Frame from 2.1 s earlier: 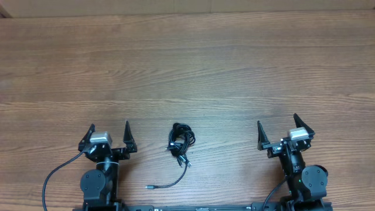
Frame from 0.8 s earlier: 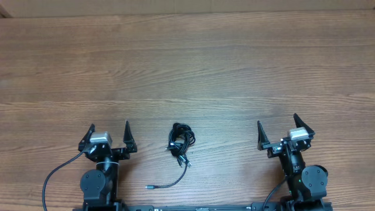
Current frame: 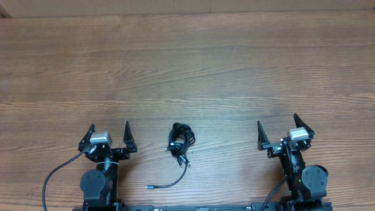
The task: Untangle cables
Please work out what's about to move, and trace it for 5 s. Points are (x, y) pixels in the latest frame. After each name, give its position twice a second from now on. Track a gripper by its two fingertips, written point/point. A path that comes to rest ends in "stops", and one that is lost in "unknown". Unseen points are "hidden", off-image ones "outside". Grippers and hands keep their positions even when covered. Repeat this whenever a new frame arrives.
robot's left gripper: (95, 125)/(127, 122) (95, 125)/(127, 122) (95, 125)/(127, 122) (95, 125)/(127, 122) (95, 129)/(127, 127) (103, 126)/(134, 127) (116, 119)/(146, 124) (150, 115)/(176, 128) (156, 119)/(183, 123) (150, 125)/(173, 132) (161, 124)/(179, 140)

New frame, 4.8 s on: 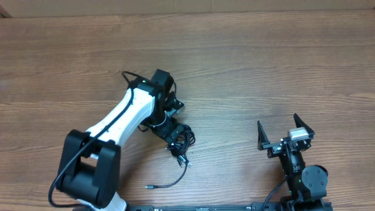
tangled black cable bundle: (180, 144) (181, 145) (182, 145) (183, 145) (185, 143) (186, 139) (182, 112) (181, 111) (194, 120) (205, 120) (215, 133)
robot's left gripper: (155, 127)/(176, 141) (167, 118)/(182, 137) (177, 116)/(189, 138) (178, 123)/(187, 142) (180, 129)/(184, 137) (185, 130)/(185, 130) (180, 106)/(180, 106) (168, 102)/(168, 102) (186, 119)/(186, 119) (195, 112)/(195, 112) (204, 127)/(204, 127)
robot's right gripper: (260, 122)/(292, 114) (260, 122)/(292, 114) (260, 122)/(292, 114) (260, 122)/(292, 114) (260, 122)/(292, 114) (260, 122)/(292, 114) (260, 122)/(292, 114) (260, 122)/(292, 114) (244, 133)/(266, 121) (240, 145)/(262, 126) (233, 147)/(250, 123)

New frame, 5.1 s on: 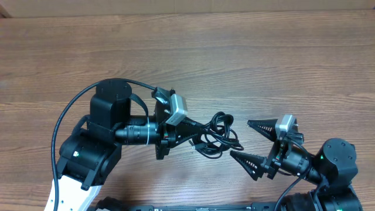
tangled black cable bundle: (217, 136) (223, 144) (226, 152) (227, 146) (230, 141) (233, 141) (234, 132) (229, 129) (224, 125) (223, 127) (222, 128)
robot's left gripper: (205, 130)/(205, 130) (210, 144)/(210, 144) (222, 150)/(222, 150) (225, 132)/(223, 155) (225, 130)/(223, 166) (227, 145)/(227, 145) (231, 136)/(231, 136) (232, 138)/(232, 138) (222, 130)/(222, 130) (209, 119)/(209, 119) (205, 140)/(205, 140)
robot's right gripper: (232, 151)/(247, 123) (233, 148)/(248, 118) (235, 147)/(243, 126) (238, 139)/(239, 138) (243, 131)/(243, 130) (242, 132)/(242, 132) (240, 134)/(241, 133) (247, 123)/(269, 115) (259, 115)/(283, 118) (240, 131)/(262, 116) (231, 162)/(243, 128)

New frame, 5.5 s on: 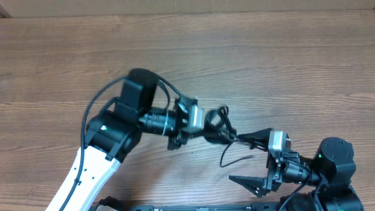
tangled black cable bundle: (221, 129) (207, 117) (209, 136) (223, 147) (230, 151) (231, 151) (245, 125) (246, 123) stops
robot's left gripper: (217, 130)/(217, 130) (205, 102)/(205, 102) (204, 136)/(204, 137) (225, 150)/(225, 151) (229, 155)/(229, 156) (232, 147)/(231, 161) (210, 117)/(226, 142) (206, 114)/(227, 130) (206, 110)/(224, 134) (209, 98)/(228, 124) (216, 93)/(237, 120)
robot's right gripper: (231, 175)/(237, 138) (231, 163)/(242, 131) (235, 143)/(253, 121) (232, 159)/(242, 131) (234, 154)/(239, 139) (236, 149)/(236, 149) (248, 122)/(248, 122) (249, 119)/(250, 119) (251, 120)/(251, 120) (253, 120)/(253, 120) (248, 122)/(248, 122)

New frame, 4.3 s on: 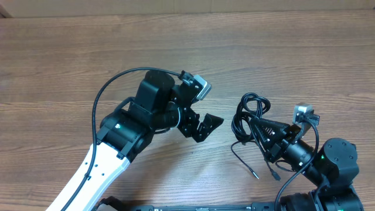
tangled black cable bundle: (250, 123) (248, 122) (248, 122) (247, 122) (241, 122) (235, 130) (237, 138) (237, 141) (237, 150) (237, 156) (236, 158)
robot's left gripper: (201, 99)/(223, 121) (221, 100)/(238, 130) (215, 90)/(237, 115) (220, 78)/(244, 100) (219, 86)/(239, 106) (183, 88)/(203, 97) (188, 91)/(217, 107) (215, 109)/(231, 135) (220, 116)/(233, 143) (223, 115)/(236, 141) (218, 126)/(230, 151)
robot's right gripper: (253, 120)/(253, 120) (251, 120)/(251, 120) (247, 123)/(247, 122) (247, 122)/(247, 122) (243, 127)/(243, 127) (242, 129)/(242, 129) (243, 128)/(243, 128) (245, 124)/(245, 124) (244, 126)/(244, 126) (239, 137)/(239, 137) (239, 136)/(239, 136)

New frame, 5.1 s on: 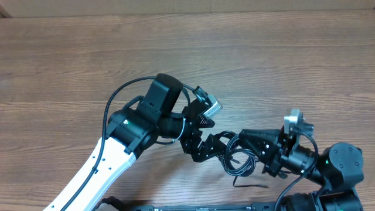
tangled black cable bundle: (237, 156) (248, 128) (250, 121) (238, 121) (227, 120) (223, 121) (247, 123) (249, 121) (249, 120) (246, 123) (242, 125)
robot's left gripper: (214, 127)/(228, 151) (209, 128)/(228, 145) (215, 117)/(238, 123) (242, 123)/(245, 125) (208, 127)/(209, 127) (210, 114)/(210, 114) (237, 113)/(237, 113) (223, 91)/(232, 111) (208, 106)/(241, 122) (219, 117)/(247, 125) (226, 125)/(247, 126)
robot's right gripper: (242, 131)/(242, 131) (257, 111)/(257, 111) (262, 103)/(262, 103) (260, 105)/(260, 105) (247, 118)/(261, 108) (246, 120)/(263, 111) (250, 117)/(261, 112) (256, 116)/(256, 116) (258, 115)/(258, 115) (251, 120)/(251, 120) (248, 121)/(248, 121)

